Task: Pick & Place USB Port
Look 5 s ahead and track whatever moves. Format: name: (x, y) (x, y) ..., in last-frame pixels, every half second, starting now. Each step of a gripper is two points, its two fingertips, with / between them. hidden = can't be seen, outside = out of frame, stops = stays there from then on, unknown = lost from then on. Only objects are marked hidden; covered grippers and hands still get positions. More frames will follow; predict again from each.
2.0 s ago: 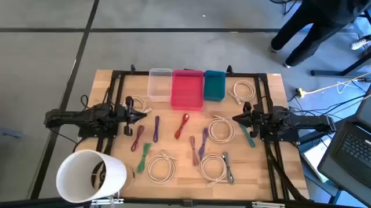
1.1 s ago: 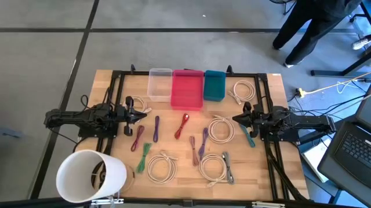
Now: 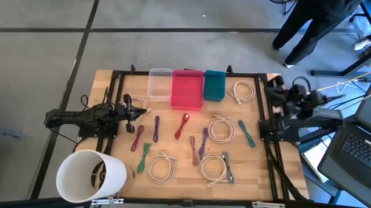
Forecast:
coiled white USB cable: (242, 92) (242, 92) (242, 92) (242, 92) (242, 92) (242, 92) (242, 92) (242, 92) (242, 92) (240, 90) (229, 73)
robot's left gripper: (147, 111)/(147, 111) (145, 110)/(145, 110) (118, 100)/(118, 100) (139, 94)/(139, 95) (136, 88)/(136, 88) stops
robot's right gripper: (264, 89)/(264, 88) (223, 95)/(223, 94) (224, 101)/(224, 101) (239, 102)/(239, 102) (240, 102)/(244, 100) (236, 95)/(241, 91) (232, 98)/(237, 94) (235, 95)/(239, 92) (234, 97)/(237, 95) (236, 96)/(237, 95) (219, 76)/(220, 75)

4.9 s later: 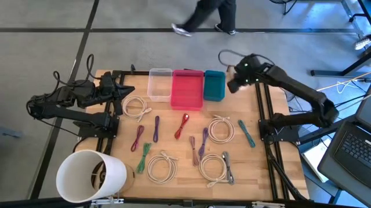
coiled white USB cable: (237, 78) (194, 55) (188, 73) (186, 85) stops
robot's left gripper: (136, 88)/(136, 88) (135, 88)/(135, 88) (135, 88)/(135, 88) (135, 88)/(135, 88) (135, 88)/(135, 88) (135, 88)/(135, 88) (135, 91)/(135, 91) (131, 91)/(131, 92) (128, 93)/(128, 93) stops
robot's right gripper: (229, 82)/(230, 81) (189, 70)/(190, 68) (183, 88)/(183, 87) (183, 91)/(183, 89) (184, 92)/(185, 91) (181, 89)/(184, 82) (191, 95)/(193, 88) (209, 116)/(213, 107) (227, 123)/(230, 115) (223, 125)/(226, 117) (220, 123)/(223, 117)

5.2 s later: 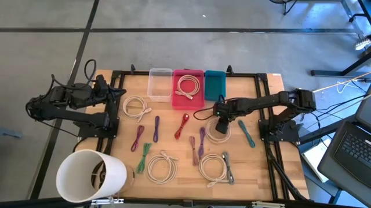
coiled white USB cable: (219, 129) (217, 129) (190, 86) (191, 86) (188, 88) stops
robot's left gripper: (127, 91)/(127, 91) (127, 91)/(127, 91) (126, 90)/(127, 90) (126, 89)/(126, 89) (126, 88)/(126, 88) (126, 89)/(126, 89) (125, 92)/(125, 92) (122, 95)/(124, 97) (127, 96)/(129, 100) (127, 102)/(130, 105) (128, 100)/(131, 103)
robot's right gripper: (220, 121)/(221, 119) (217, 119)/(218, 117) (189, 75)/(190, 73) (192, 79)/(193, 78) (187, 81)/(188, 80) (189, 80)/(190, 77) (190, 78)/(195, 70) (201, 80)/(206, 71) (208, 85)/(214, 75) stops

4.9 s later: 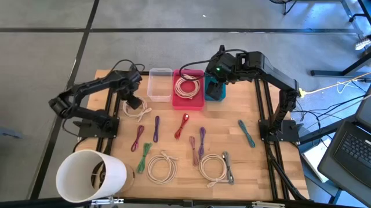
coiled white USB cable: (136, 108) (136, 109) (137, 109) (140, 102) (156, 83) (179, 83) (185, 84) (188, 87) stops
robot's left gripper: (127, 100)/(130, 103) (126, 98)/(129, 102) (127, 99)/(131, 102) (123, 98)/(124, 98) (152, 74)/(152, 74) (173, 70)/(173, 71) (181, 72)/(182, 73) (185, 76)/(185, 77) (184, 74)/(186, 78) (185, 68)/(188, 75) (148, 86)/(148, 92)
robot's right gripper: (209, 84)/(214, 73) (209, 84)/(214, 73) (209, 83)/(214, 73) (209, 83)/(214, 73) (209, 82)/(215, 71) (213, 78)/(219, 67) (215, 77)/(221, 66) (215, 77)/(221, 66) (215, 77)/(221, 66) (216, 76)/(222, 65) (236, 100)/(243, 92)

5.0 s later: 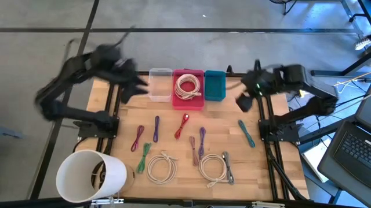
coiled white USB cable: (213, 169) (213, 169) (213, 169) (213, 169) (215, 168) (221, 158) (201, 112) (190, 82) (189, 75) (188, 84) (188, 86)
robot's left gripper: (148, 86)/(148, 92) (128, 100)/(130, 104) (128, 94)/(131, 99) (128, 91)/(131, 96) stops
robot's right gripper: (236, 100)/(243, 92) (220, 139)/(225, 134) (217, 159)/(222, 151) (216, 162)/(220, 154) (217, 158)/(219, 154) (225, 147)/(225, 146) (209, 95)/(209, 94) (199, 61)/(199, 61) (195, 63)/(195, 63) (191, 72)/(192, 71) (193, 76)/(193, 75)

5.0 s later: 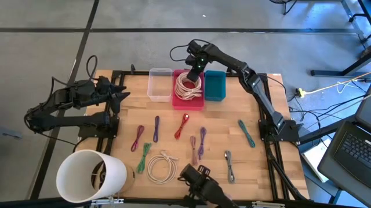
coiled white USB cable: (162, 168) (162, 168) (162, 168) (162, 168) (162, 168) (162, 168) (162, 168) (168, 150) (177, 119) (187, 89) (189, 82)
robot's left gripper: (127, 88)/(130, 93) (127, 88)/(130, 93) (129, 92)/(131, 97) (137, 103)/(139, 108) (162, 130)/(161, 137) (158, 151)/(157, 157) (160, 154)/(160, 160) (161, 157)/(161, 159) (164, 142)/(164, 142) (179, 80)/(179, 80) (184, 69)/(184, 69)
robot's right gripper: (193, 76)/(193, 75) (191, 74)/(194, 70) (198, 75)/(200, 70) (203, 97)/(204, 89) (207, 98)/(208, 91) (209, 97)/(211, 90) (208, 97)/(211, 90) (209, 97)/(211, 91) (210, 95)/(212, 88) (213, 92)/(215, 85) (215, 89)/(218, 82)

